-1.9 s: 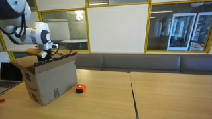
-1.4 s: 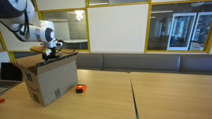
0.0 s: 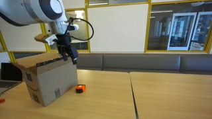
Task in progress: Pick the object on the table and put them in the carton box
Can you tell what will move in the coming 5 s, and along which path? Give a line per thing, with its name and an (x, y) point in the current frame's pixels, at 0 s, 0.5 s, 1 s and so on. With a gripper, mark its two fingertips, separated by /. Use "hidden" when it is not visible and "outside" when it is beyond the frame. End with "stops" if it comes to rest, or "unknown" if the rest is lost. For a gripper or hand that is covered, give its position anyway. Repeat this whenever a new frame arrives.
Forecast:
gripper: (75, 63)/(67, 60) (82, 78)/(72, 75) (85, 81)/(74, 79) (82, 81)/(70, 81) (80, 82)/(69, 82) (83, 86)/(73, 86) (85, 88)/(76, 88) (85, 88)/(76, 88) (84, 88)/(75, 88) (84, 88)/(75, 89) (86, 88)/(77, 89)

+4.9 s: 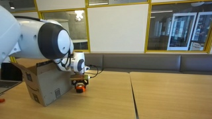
orange and black tape measure: (80, 88) (85, 84) (85, 72) (78, 55) (65, 40) (53, 41) (51, 52) hidden hidden hidden hidden
gripper: (85, 88)/(76, 89) (89, 84)/(81, 85) (90, 71)/(81, 72) (83, 54)/(74, 56) (69, 37)/(60, 40) (57, 38)/(47, 40) (56, 53)/(46, 53) (57, 68)/(47, 67) (58, 70)/(48, 68) (62, 58)/(52, 58) (66, 38)/(56, 39)

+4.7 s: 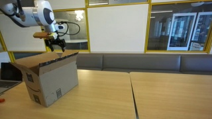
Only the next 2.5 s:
gripper: (64, 51)/(54, 51) (67, 34)/(57, 35) (66, 40)/(55, 41) (59, 55)/(41, 56) (59, 61)/(36, 61) (58, 61)/(36, 61)

